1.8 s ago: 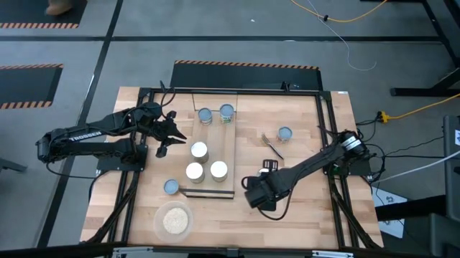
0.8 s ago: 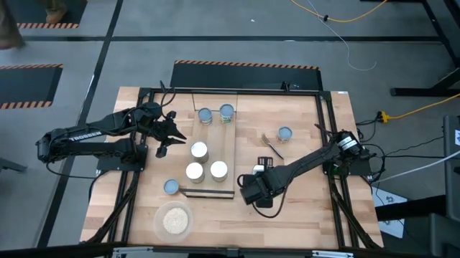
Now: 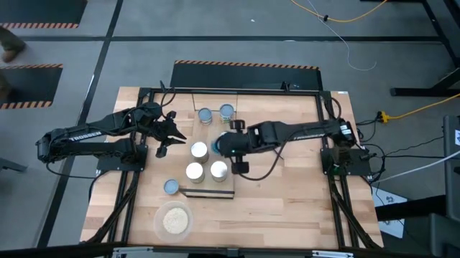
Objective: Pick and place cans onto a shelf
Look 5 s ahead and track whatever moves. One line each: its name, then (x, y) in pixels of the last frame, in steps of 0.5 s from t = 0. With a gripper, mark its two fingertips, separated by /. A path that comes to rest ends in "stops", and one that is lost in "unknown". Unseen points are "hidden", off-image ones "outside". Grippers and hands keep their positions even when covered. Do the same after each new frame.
robot's left gripper: (187, 139)/(186, 143) (187, 139)/(186, 143) (186, 139)/(186, 143) (186, 139)/(186, 143) (186, 139)/(186, 143) (186, 139)/(186, 143) (181, 154)/(181, 156) (178, 169)/(178, 172) (172, 176)/(172, 179) stops
robot's right gripper: (229, 148)/(229, 148) (226, 152)/(226, 152) (225, 157)/(225, 157) (225, 157)/(225, 157) (225, 159)/(225, 156) (227, 159)/(227, 156) (244, 159)/(244, 156) (255, 158)/(255, 155) (268, 157)/(268, 154) (273, 158)/(274, 156) (272, 160)/(272, 157)

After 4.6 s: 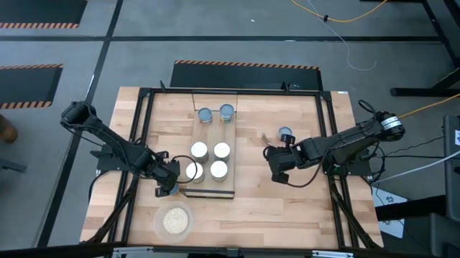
small blue-topped can: (171, 187) (172, 188) (172, 188) (172, 188) (172, 188) (169, 186) (169, 178) (187, 149) (200, 126) (204, 125) (204, 130)
robot's left gripper: (171, 177)/(171, 180) (173, 178)/(173, 181) (174, 179)/(174, 183) (175, 179)/(175, 183) (174, 180)/(174, 182) (171, 183)/(171, 183) (167, 171)/(167, 171) (187, 141)/(187, 141) (201, 112)/(201, 113) (206, 118)/(206, 119) (205, 126)/(205, 126)
robot's right gripper: (273, 159)/(274, 157) (272, 160)/(272, 157) (272, 160)/(272, 157) (271, 160)/(272, 157) (271, 160)/(272, 157) (271, 160)/(271, 157) (271, 160)/(271, 157) (270, 160)/(271, 157) (269, 160)/(270, 157) (259, 161)/(259, 159) (259, 162)/(259, 159)

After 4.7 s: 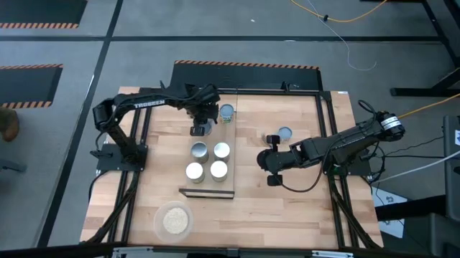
robot's left gripper: (206, 121)/(206, 121) (206, 128)/(206, 128) (205, 127)/(205, 128) (205, 126)/(205, 129) (209, 125)/(209, 128) (212, 123)/(212, 126) (201, 116)/(200, 119) (196, 119)/(195, 122) stops
robot's right gripper: (259, 161)/(259, 159) (259, 162)/(259, 159) (259, 162)/(259, 159) (259, 162)/(259, 159) (260, 158)/(260, 156) (277, 140)/(278, 137) (284, 137)/(285, 136) (281, 135)/(282, 134) stops

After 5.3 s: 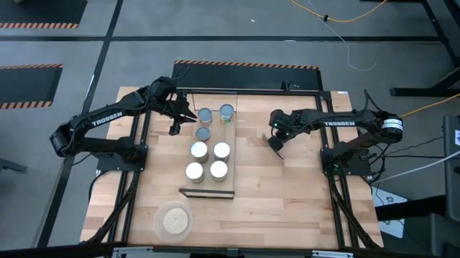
small blue-topped can: hidden hidden (277, 132) (255, 108) (238, 115) (224, 122) (224, 131) stops
robot's left gripper: (197, 118)/(197, 121) (197, 118)/(197, 121) (203, 114)/(202, 117) stops
robot's right gripper: (279, 136)/(280, 135) (279, 137)/(280, 136) (277, 134)/(277, 133) (257, 112)/(257, 112) (241, 110)/(241, 110) (227, 125)/(227, 125) (225, 135)/(225, 135) stops

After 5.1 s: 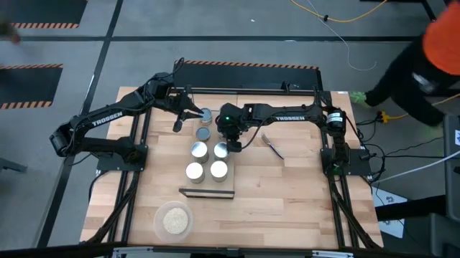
robot's right gripper: (224, 137)/(224, 135) (223, 137)/(223, 134) (222, 132)/(222, 130) (235, 128)/(235, 125) (255, 125)/(255, 122) (271, 131)/(271, 128) (286, 131)/(286, 128) (297, 131)/(297, 128) (300, 133)/(300, 130) (293, 135)/(293, 133) (289, 138)/(289, 135)

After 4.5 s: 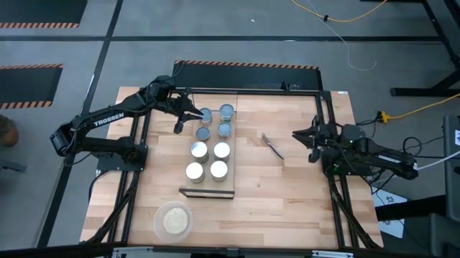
robot's left gripper: (204, 115)/(203, 118) (202, 113)/(201, 116) (181, 117)/(180, 120) (183, 126)/(183, 129) (186, 136)/(186, 139) (185, 139)/(185, 142) stops

